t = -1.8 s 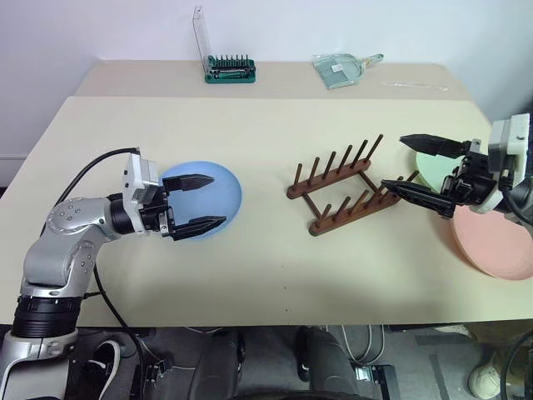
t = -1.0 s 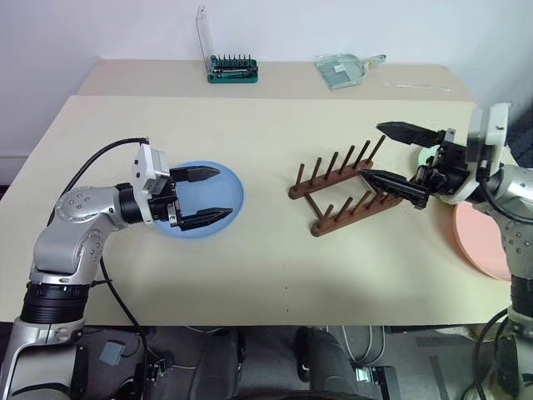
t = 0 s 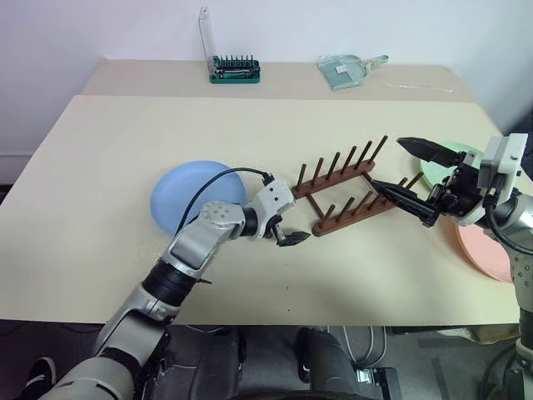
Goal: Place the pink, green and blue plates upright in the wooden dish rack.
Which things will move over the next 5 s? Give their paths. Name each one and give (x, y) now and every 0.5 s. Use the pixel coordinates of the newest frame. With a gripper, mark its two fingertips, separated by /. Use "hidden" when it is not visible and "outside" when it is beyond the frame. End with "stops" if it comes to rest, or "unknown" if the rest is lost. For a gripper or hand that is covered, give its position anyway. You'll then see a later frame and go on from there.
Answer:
wooden dish rack: (349, 191) (349, 191) (352, 191) (348, 192) (346, 195) (346, 195) (345, 194) (345, 194) (348, 193) (350, 186) (350, 175)
left gripper: (291, 204)/(311, 235) (305, 207)/(326, 239) (319, 216)/(334, 236) (311, 220)/(317, 230) (303, 216)/(307, 228) (297, 187)/(304, 211) (305, 195)/(309, 211) (323, 224)/(325, 229) (320, 226)/(321, 231) (312, 215)/(313, 220) (310, 202)/(311, 207)
right gripper: (396, 140)/(371, 181) (399, 139)/(372, 179) (401, 138)/(372, 177) (401, 135)/(372, 175) (401, 133)/(372, 174) (399, 132)/(371, 173) (383, 170)/(372, 189) (369, 215)/(368, 220) (365, 225)/(364, 229) (364, 216)/(362, 220) (361, 204)/(360, 208)

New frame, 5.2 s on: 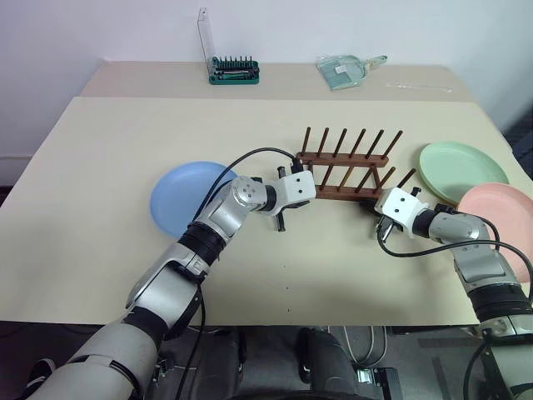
pink plate: (501, 233) (501, 233) (501, 233) (501, 233) (491, 162) (481, 92) (449, 83) (429, 117) (412, 144) (411, 143) (404, 140)
green plate: (464, 174) (464, 174) (464, 174) (464, 174) (461, 175) (459, 175) (458, 175) (458, 175) (458, 175) (456, 174) (448, 169)
left gripper: (309, 197)/(310, 202) (307, 182)/(316, 213) (306, 162)/(311, 204) (296, 160)/(298, 202) (291, 159)/(294, 200) (287, 157)/(291, 198) (280, 154)/(286, 192) (277, 153)/(285, 190) (276, 152)/(284, 189) (276, 147)/(285, 185) (272, 133)/(281, 172)
right gripper: (361, 199)/(359, 203) (395, 183)/(374, 209) (440, 195)/(410, 218) (473, 230)/(436, 245) (477, 163)/(454, 172) (481, 95)/(472, 100) (469, 76)/(466, 78) (452, 100)/(449, 102) (440, 117)/(436, 119) (486, 119)/(471, 126) (458, 178)/(432, 199)

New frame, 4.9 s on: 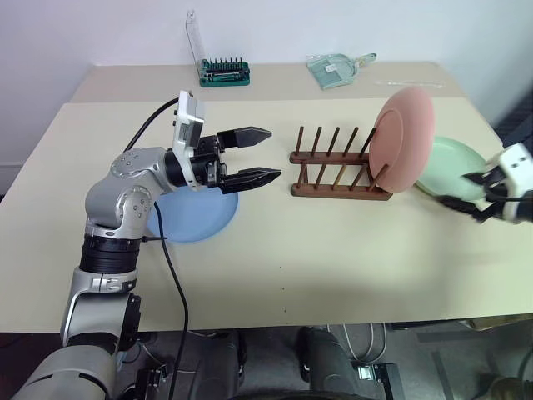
green plate: (447, 169) (451, 171) (484, 151) (487, 32) (436, 37) (406, 81) (387, 107) (380, 121) (374, 136) stops
left gripper: (272, 133)/(281, 172) (269, 134)/(279, 173) (269, 136)/(280, 174) (269, 132)/(281, 170) (270, 132)/(282, 168) (267, 130)/(280, 167) (268, 126)/(281, 163) (268, 125)/(281, 163) (267, 124)/(281, 162) (244, 130)/(258, 163) (164, 149)/(164, 152)
right gripper: (462, 176)/(435, 198) (441, 184)/(419, 200) (457, 159)/(450, 165) outside (462, 14)/(458, 17) (434, 63)/(430, 66) (405, 93)/(401, 95) (403, 97)/(393, 100) (401, 102)/(384, 105) (399, 95)/(380, 120) (352, 125)/(349, 164)

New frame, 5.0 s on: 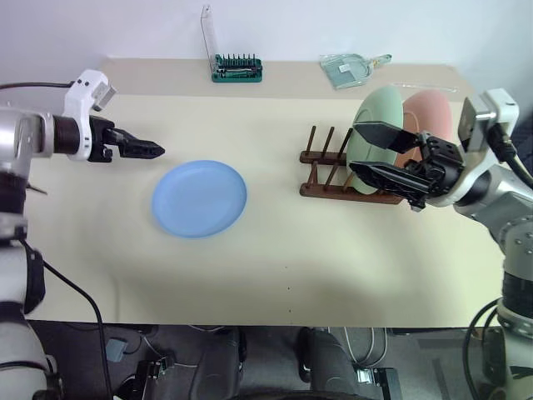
blue plate: (197, 200) (197, 200) (197, 200) (212, 166) (212, 8) (254, 10) (297, 11) (331, 6) hidden (356, 48) (356, 77)
left gripper: (164, 149)/(164, 152) (168, 186)/(148, 190) (165, 194)/(160, 197) (176, 160)/(172, 162) (167, 31)/(171, 34) (203, 29)/(207, 33) (240, 28)/(244, 32) (256, 23)/(254, 28) (203, 42)/(182, 51) (196, 117)/(211, 149) (199, 116)/(213, 157)
right gripper: (352, 125)/(349, 164) (344, 125)/(337, 159) (351, 123)/(342, 156) (354, 120)/(341, 152) (289, 42)/(268, 115) (290, 53)/(279, 102) (292, 65)/(289, 89) (298, 64)/(301, 74) outside (381, 0)/(377, 1) (379, 22)/(375, 25)

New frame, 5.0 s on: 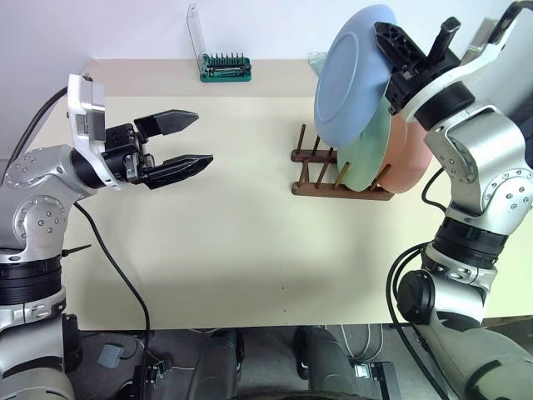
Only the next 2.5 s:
blue plate: (356, 77) (345, 97) (341, 98) (337, 99) (329, 117) (321, 134)
right gripper: (379, 22)/(375, 25) (361, 49)/(356, 52) (357, 50)/(353, 52) (353, 50)/(349, 53) (347, 55)/(338, 57) (339, 51)/(325, 53)

